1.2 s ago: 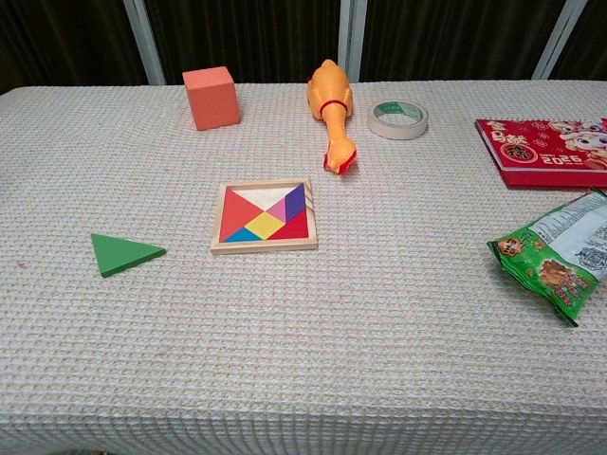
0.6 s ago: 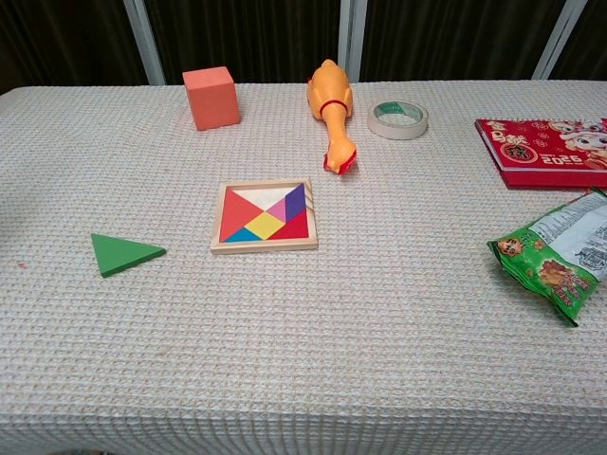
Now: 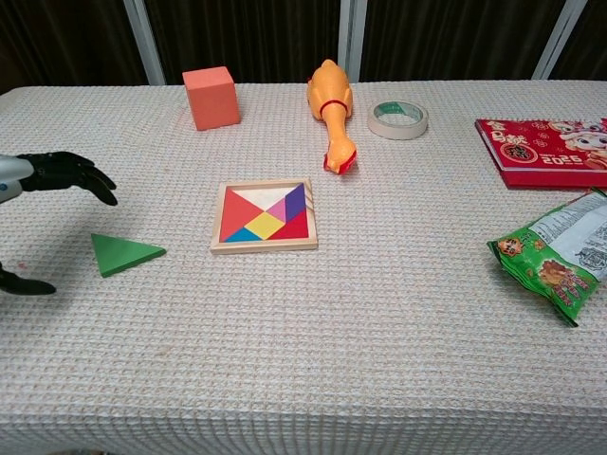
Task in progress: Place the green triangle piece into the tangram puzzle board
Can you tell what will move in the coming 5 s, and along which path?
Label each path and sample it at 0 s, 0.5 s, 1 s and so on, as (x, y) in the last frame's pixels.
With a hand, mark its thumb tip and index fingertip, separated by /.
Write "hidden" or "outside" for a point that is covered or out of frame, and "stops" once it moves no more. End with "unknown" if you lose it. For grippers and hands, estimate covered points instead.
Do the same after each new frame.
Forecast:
green triangle piece: (120, 253) (120, 253) (121, 253) (123, 251) (124, 247) (130, 238) (159, 209) (191, 190) (221, 187) (241, 190) (250, 191)
five-fingered robot hand: (54, 289)/(116, 204) (78, 286)/(134, 212) (94, 282)/(142, 217) (105, 276)/(142, 225) (108, 273)/(137, 232) (116, 264)/(140, 224) (149, 233)/(168, 195) (187, 212)/(197, 177) (218, 209)/(223, 175) (239, 211)/(242, 178) (249, 211)/(251, 180)

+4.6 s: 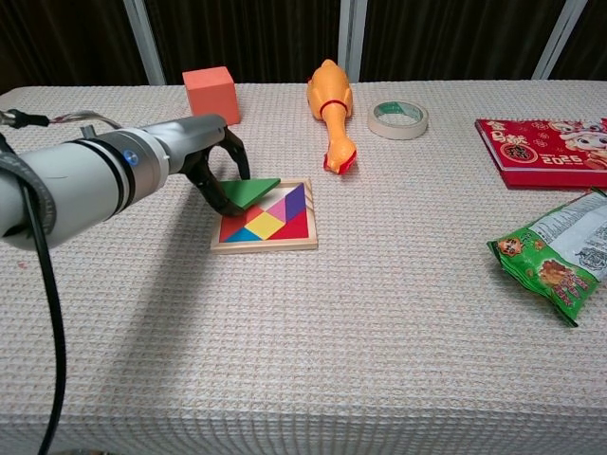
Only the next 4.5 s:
green triangle piece: (245, 191) (251, 191) (257, 192) (260, 192) stops
five-fingered robot hand: (243, 211)/(246, 179) (251, 211)/(252, 180) (258, 212)/(258, 181) (261, 214)/(261, 182) (261, 213)/(265, 178) (254, 206)/(264, 166) (251, 200)/(261, 157) (258, 189)/(267, 143) (171, 163)/(176, 92) (43, 154)/(38, 45)

